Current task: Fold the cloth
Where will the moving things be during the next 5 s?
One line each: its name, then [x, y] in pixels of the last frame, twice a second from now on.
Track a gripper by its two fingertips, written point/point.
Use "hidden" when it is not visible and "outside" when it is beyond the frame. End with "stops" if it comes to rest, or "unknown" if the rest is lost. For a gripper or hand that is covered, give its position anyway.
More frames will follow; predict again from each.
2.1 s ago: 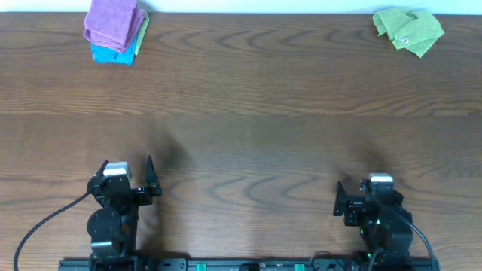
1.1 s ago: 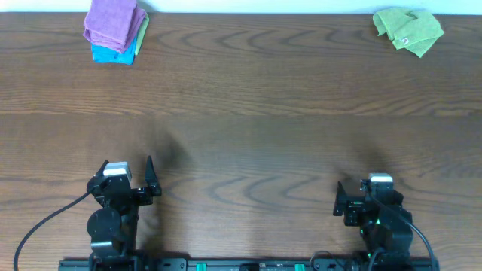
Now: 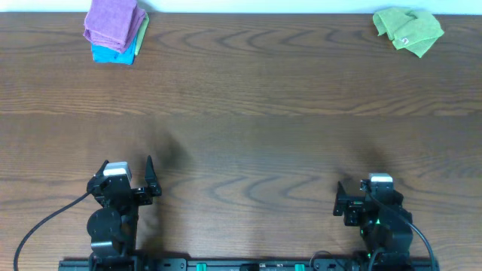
green cloth: [409, 30] [409, 30] [409, 30] [409, 30] [409, 30] [409, 30] [409, 30] [408, 30] [402, 27] [378, 33] [357, 57]
right gripper: [339, 181]/[376, 181] [360, 159]/[395, 162] [383, 135]/[416, 141] [402, 90]/[435, 94] [400, 63]/[432, 67] [403, 33]/[433, 38] [404, 16]/[430, 23] [400, 27]/[420, 34] [392, 31]/[405, 36] [383, 19]/[387, 22] [371, 39]/[373, 43]

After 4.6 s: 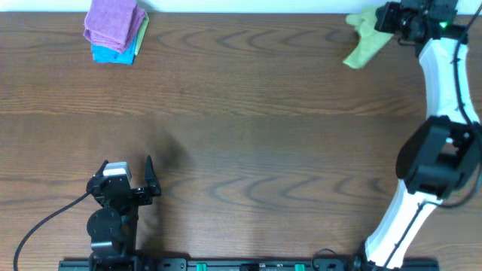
green cloth: [372, 35] [354, 63] [335, 91] [349, 135] [352, 158] [329, 144] [323, 135] [328, 131] stops
right gripper: [381, 16]/[383, 19] [368, 44]/[370, 49] [356, 73]/[357, 78] [367, 121]/[368, 128] [370, 146]/[372, 152] [353, 125]/[355, 130] [333, 128]/[332, 123] [313, 144]/[307, 126] [314, 150]/[307, 133] [317, 145]/[312, 129] [319, 139]/[315, 125]

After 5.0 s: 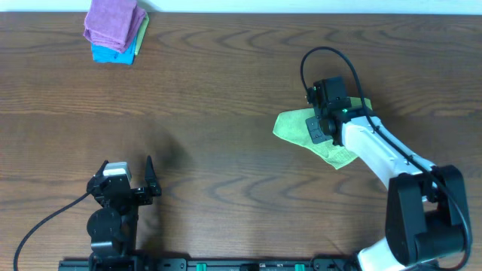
green cloth: [328, 131] [326, 132] [325, 132] [325, 132] [325, 132] [324, 132] [296, 111] [273, 92] [280, 94] [297, 105] [305, 115]
right gripper: [319, 139]/[315, 125] [315, 133]/[311, 122] [311, 128]/[308, 120] [317, 127]/[314, 120] [323, 128]/[319, 122] [318, 122]/[315, 117] [281, 84]/[278, 79] [272, 58]/[269, 53] [292, 68]/[289, 63] [316, 88]/[313, 83] [327, 105]/[324, 100]

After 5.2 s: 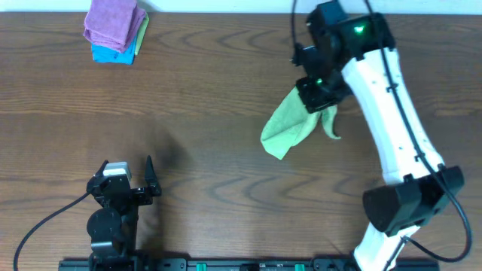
green cloth: [298, 120] [296, 148] [305, 166] [309, 170] [309, 170] [303, 161] [293, 144] [284, 130] [281, 128] stops
right gripper: [313, 108]/[310, 102] [316, 153]/[309, 140] [304, 161]/[293, 143] [301, 149]/[292, 131] [304, 141]/[296, 125] [297, 127]/[291, 116] [282, 108]/[277, 100] [268, 95]/[263, 87] [266, 95]/[257, 80] [307, 93]/[300, 81] [328, 110]/[327, 102]

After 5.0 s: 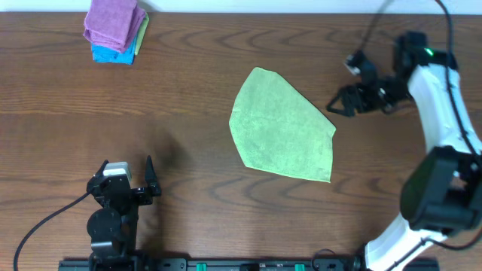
green cloth: [281, 128] [281, 128] [281, 128] [281, 128] [281, 126] [301, 99] [303, 90] [285, 109] [282, 113] stops
left gripper: [106, 160]/[149, 156] [106, 160]/[149, 156] [106, 160]/[149, 156] [106, 160]/[149, 156] [106, 160]/[149, 156] [106, 160]/[149, 156] [106, 160]/[149, 156] [106, 160]/[149, 156] [106, 160]/[149, 156] [114, 158]/[155, 156] [133, 152]/[171, 158]
right gripper: [329, 111]/[328, 103] [319, 138]/[321, 130] [316, 145]/[321, 134] [315, 137]/[319, 129] [316, 131]/[319, 126] [326, 86]/[328, 82] [283, 79]/[282, 74] [268, 106]/[258, 92] [288, 119]/[277, 102] [306, 140]/[292, 122] [328, 182]/[307, 160]

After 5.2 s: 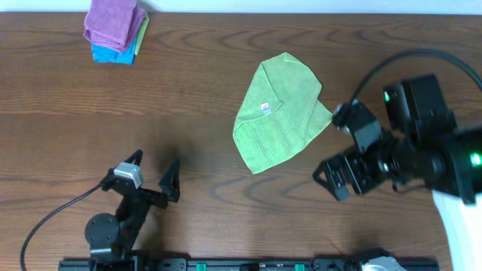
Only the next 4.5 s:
left gripper: [141, 150]/[178, 158] [173, 136]/[206, 152] [218, 108]/[245, 128] [256, 92]/[277, 111] [268, 96]/[288, 114] [269, 100]/[284, 113] [267, 101]/[278, 111] [265, 102]/[272, 108] [256, 102]/[260, 105] [232, 102]/[235, 104]
right gripper: [337, 199]/[313, 175] [344, 232]/[324, 199] [343, 221]/[331, 185] [349, 213]/[340, 177] [350, 212]/[343, 175] stops

